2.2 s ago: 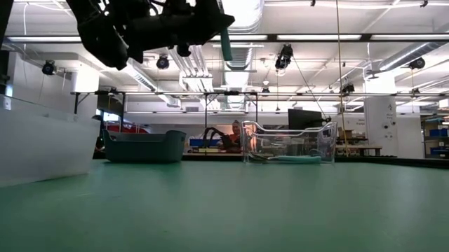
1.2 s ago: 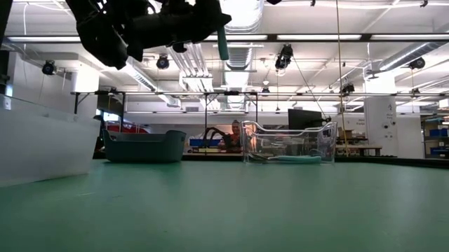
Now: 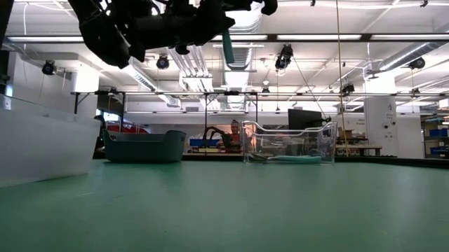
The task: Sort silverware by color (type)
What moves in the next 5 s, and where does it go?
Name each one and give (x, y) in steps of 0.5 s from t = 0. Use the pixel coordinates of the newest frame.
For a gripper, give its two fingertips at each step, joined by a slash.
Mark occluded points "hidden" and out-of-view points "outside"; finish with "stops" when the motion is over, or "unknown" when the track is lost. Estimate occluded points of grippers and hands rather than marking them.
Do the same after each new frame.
teal-handled spoon: (225, 31) (232, 31) (251, 41) (265, 69) (278, 97) (282, 120) (285, 135) (287, 142) (287, 143) stops
robot's left gripper: (230, 20)/(232, 19) (226, 21)/(234, 15) (205, 16)/(214, 9) outside outside outside outside (165, 20)/(169, 9) (172, 56)/(175, 44) stops
robot's right gripper: (215, 13)/(216, 13) (220, 10)/(220, 10) (237, 26)/(237, 26) (243, 55)/(243, 55) (261, 92)/(261, 92) (267, 123)/(267, 123) (271, 134)/(271, 134) (272, 146)/(272, 146) stops

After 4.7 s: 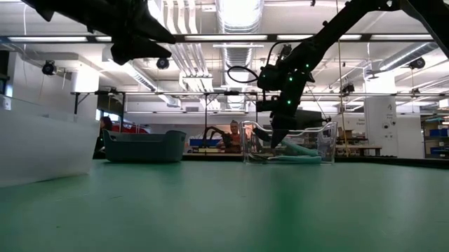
teal-handled spoon: (287, 143) (291, 146) (290, 153) (288, 158) stops
robot's left gripper: (171, 54)/(175, 42) (171, 53)/(175, 41) (172, 52)/(176, 40) (171, 52)/(175, 42) (167, 57)/(173, 56) (172, 57)/(177, 56) stops
robot's right gripper: (272, 146)/(272, 146) (279, 148)/(279, 148) (275, 147)/(275, 147) (269, 140)/(270, 139) (259, 125)/(261, 125) (264, 128)/(265, 128) (265, 146)/(265, 146) (264, 150)/(264, 150) (266, 151)/(267, 151) (272, 153)/(272, 153) (273, 155)/(274, 155)

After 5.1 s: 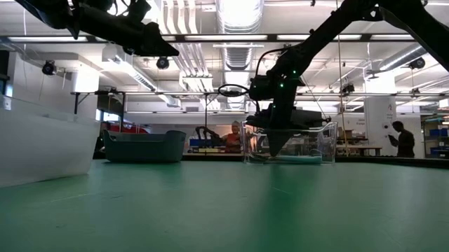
robot's left gripper: (172, 54)/(178, 53) (172, 54)/(178, 53) (172, 53)/(178, 53) (172, 53)/(178, 53) (172, 53)/(178, 53) (173, 52)/(178, 51) (175, 38)/(175, 31) (132, 24)/(125, 15) (117, 31)/(109, 21) (113, 36)/(105, 26) (108, 39)/(102, 33)
robot's right gripper: (273, 155)/(273, 155) (275, 154)/(276, 154) (283, 151)/(283, 151) (280, 156)/(280, 156) (276, 152)/(276, 152) (272, 137)/(272, 137) (255, 100)/(255, 100) (278, 71)/(278, 71) (295, 78)/(295, 78) (298, 82)/(298, 82) (308, 81)/(308, 81)

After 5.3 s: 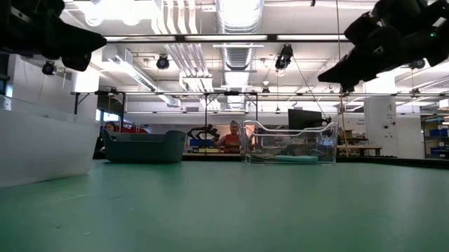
robot's left gripper: (105, 41)/(101, 39) (101, 41)/(101, 41) (102, 49)/(102, 49) (103, 51)/(103, 51) (113, 61)/(113, 61) (116, 64)/(116, 64) stops
robot's right gripper: (317, 78)/(317, 78) (332, 74)/(332, 75) (341, 72)/(341, 72) (348, 79)/(348, 79) (344, 84)/(343, 84) (341, 102)/(341, 102) (341, 112)/(341, 112) (341, 114)/(341, 114) (341, 114)/(341, 114) (342, 84)/(342, 84) (353, 74)/(353, 75)

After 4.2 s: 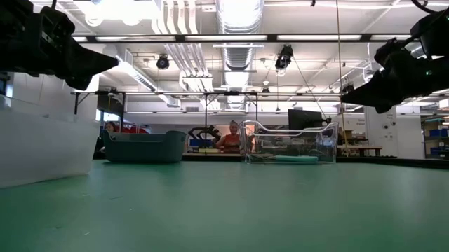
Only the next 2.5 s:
robot's right gripper: (341, 113)/(341, 113) (344, 81)/(344, 81) (353, 74)/(353, 74) stops

